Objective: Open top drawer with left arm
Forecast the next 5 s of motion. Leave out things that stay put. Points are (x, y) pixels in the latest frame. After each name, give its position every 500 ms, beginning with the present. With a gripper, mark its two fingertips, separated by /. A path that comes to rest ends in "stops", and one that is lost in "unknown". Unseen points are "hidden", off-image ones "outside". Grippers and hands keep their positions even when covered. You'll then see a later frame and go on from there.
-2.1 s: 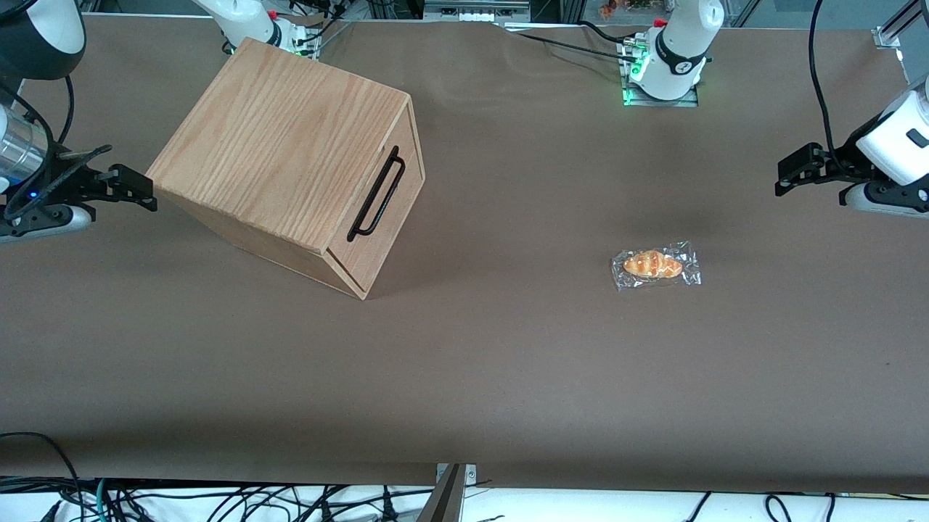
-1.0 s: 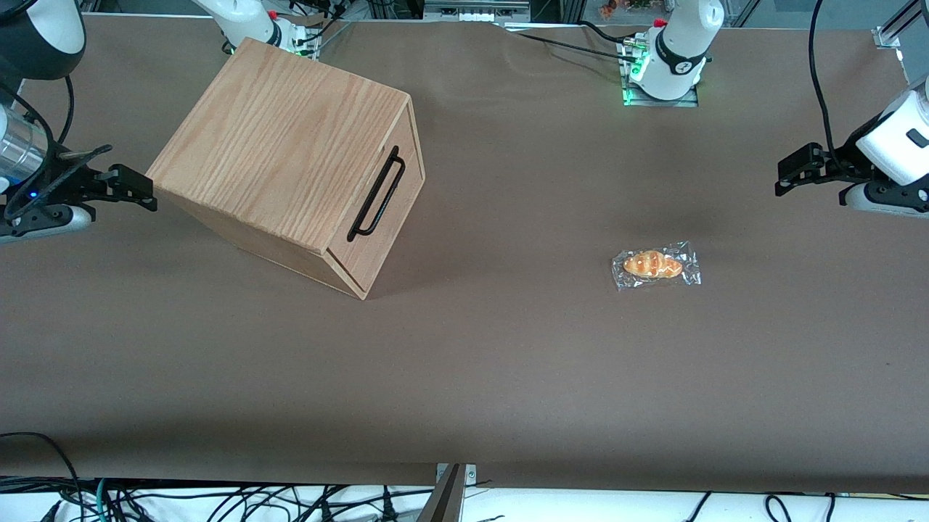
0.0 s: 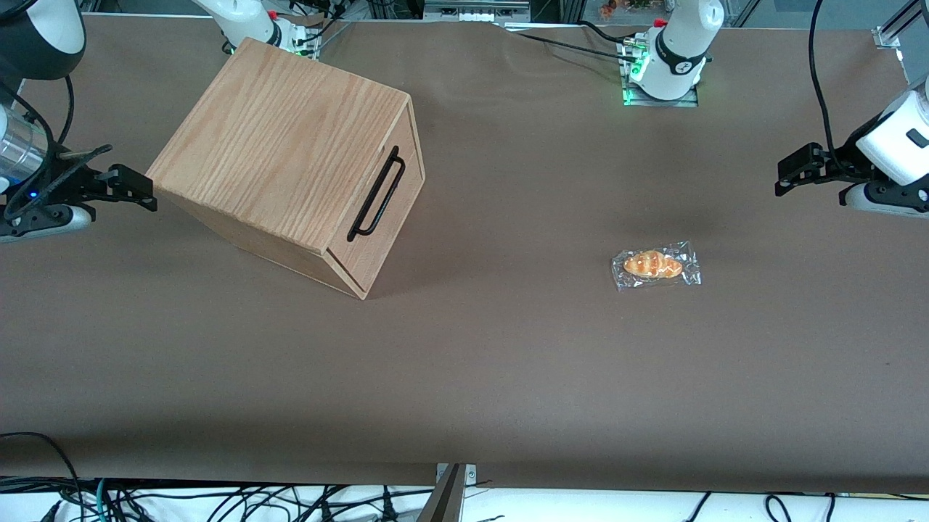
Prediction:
wooden top drawer with black handle: (302, 167) (302, 167) (302, 167) (302, 167) (302, 167) (302, 167) (302, 167) (302, 167) (303, 167) (308, 169) (327, 177)
gripper: (780, 189)/(841, 196) (776, 192)/(836, 199) (740, 203)/(796, 212) (643, 200)/(689, 215) (529, 192)/(570, 209) (443, 188)/(482, 202) (401, 184)/(440, 198) (384, 180)/(423, 193) (387, 185)/(425, 197) (390, 189)/(429, 203) (406, 210)/(446, 222)

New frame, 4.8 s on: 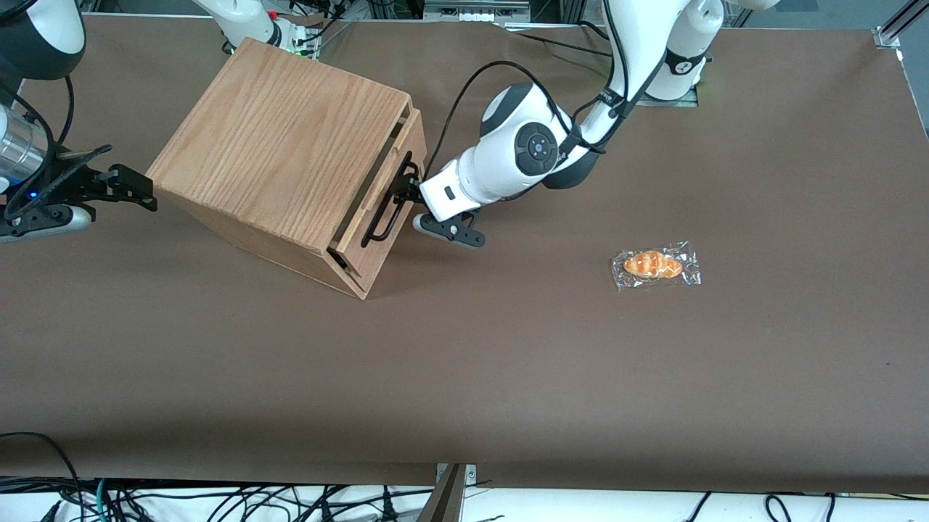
wooden top drawer with black handle: (315, 173) (341, 182) (363, 190) (373, 194) (379, 197) stops
gripper: (397, 199)/(436, 212) (421, 224)/(460, 234) (435, 235)/(474, 243) (446, 241)/(486, 249) (451, 245)/(490, 252) (466, 251)/(507, 255) (570, 264)/(611, 262) (671, 269)/(712, 269) (747, 264)/(792, 273) (800, 227)/(855, 236) (801, 180)/(866, 193)

